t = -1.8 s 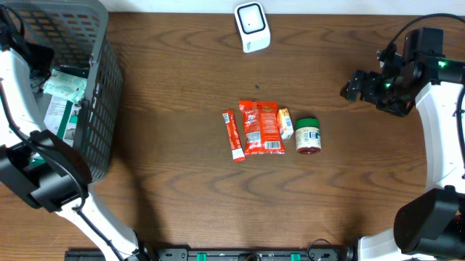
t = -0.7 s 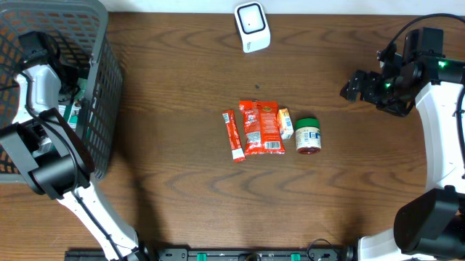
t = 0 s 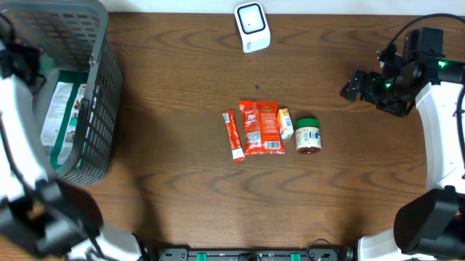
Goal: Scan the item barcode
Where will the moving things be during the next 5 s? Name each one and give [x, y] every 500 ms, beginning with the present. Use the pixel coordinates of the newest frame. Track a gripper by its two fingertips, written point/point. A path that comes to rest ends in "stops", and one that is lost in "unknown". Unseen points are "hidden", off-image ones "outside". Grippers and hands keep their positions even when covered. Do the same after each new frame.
pale mint wipes packet: [38, 64] [62, 62] [187, 103] [201, 125] [200, 130] [198, 133] [197, 136] [197, 136] [198, 136] stops
robot's left gripper: [23, 67]/[23, 65] [65, 73]/[67, 71] [184, 108]/[186, 108] [197, 128]/[198, 128] [186, 123]/[203, 120] [197, 131]/[198, 131] [195, 138]/[198, 137] [193, 121]/[196, 121] [193, 122]/[196, 122] [203, 145]/[206, 144] [195, 156]/[199, 156]

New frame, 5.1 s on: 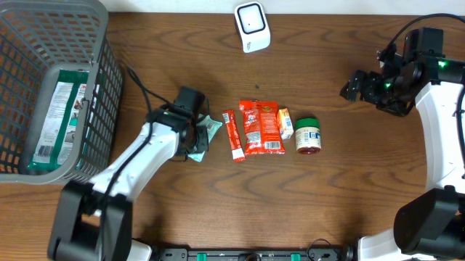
pale mint wipes packet: [202, 137] [202, 137] [203, 138] [209, 137] [213, 137] [216, 136] [219, 136] stops
robot's left gripper: [194, 148]/[200, 147] [182, 137]/[199, 136] [193, 143]/[210, 143] [198, 137]/[215, 137] [203, 132]/[217, 133] [213, 132]/[227, 134] [199, 105]/[223, 107] [48, 41]/[95, 32] outside/[30, 70] [46, 113]/[82, 104] [66, 124]/[90, 118]

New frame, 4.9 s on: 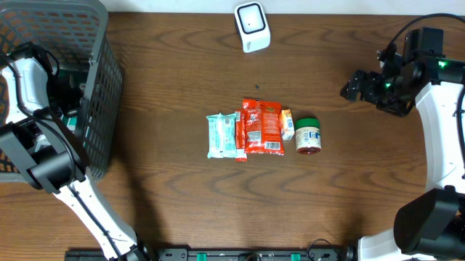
green and white 3M package: [59, 120] [59, 120] [59, 120] [58, 115] [58, 93] [27, 67] [55, 71] [140, 95] [187, 113] [193, 119] [193, 127]
robot's left gripper: [62, 125]/[94, 117] [66, 123]/[91, 116] [68, 119]/[96, 111] [76, 116]/[78, 116] [49, 82]/[51, 82] outside [48, 70]/[51, 69] [142, 98]/[144, 98] [186, 112]/[188, 112] [197, 117]/[198, 117] [198, 124]/[200, 124]

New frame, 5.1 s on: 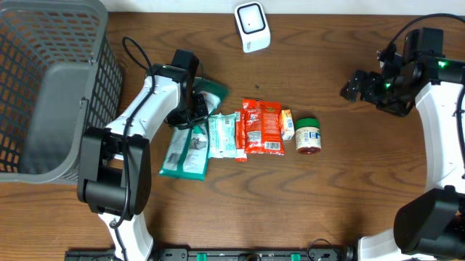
green and white 3M package: [192, 129] [179, 133] [179, 133] [180, 132] [187, 134] [192, 136] stops
robot's left gripper: [194, 126]/[203, 123] [189, 114]/[193, 113] [163, 126]/[164, 126] [172, 128]/[173, 127] [183, 129]/[185, 129] [183, 123]/[185, 123] [130, 109]/[133, 109] [114, 108]/[117, 108] [98, 111]/[104, 110] [104, 69]/[106, 69] [116, 55]/[118, 55]

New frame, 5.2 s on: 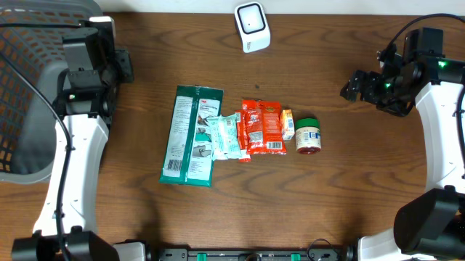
robot's left gripper: [114, 51]/[116, 51] [154, 64]/[160, 65] [141, 81]/[174, 85] [141, 85]/[174, 88] stops
robot's right gripper: [342, 92]/[375, 104] [342, 92]/[375, 104] [342, 92]/[375, 104] [343, 89]/[376, 100] [341, 104]/[364, 111] [325, 93]/[356, 96] [307, 112]/[337, 114] [304, 119]/[331, 120] [302, 116]/[328, 119] [300, 130]/[322, 132] [298, 130]/[323, 133]

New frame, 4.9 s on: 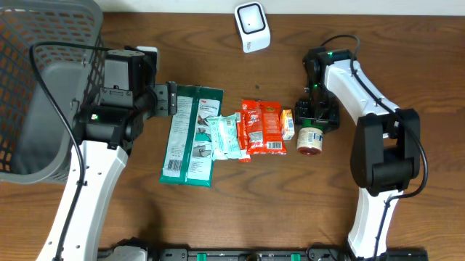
jar with green lid: [311, 136] [313, 137] [320, 129] [327, 113] [330, 101] [324, 110] [322, 117] stops
robot's right gripper: [299, 130]/[323, 132] [301, 133]/[321, 135] [307, 126]/[327, 128] [320, 97]/[342, 100] [321, 96]/[342, 99] [315, 109]/[335, 110] [309, 114]/[338, 116] [324, 103]/[358, 106] [321, 97]/[361, 104] [308, 109]/[337, 117] [319, 110]/[344, 121]

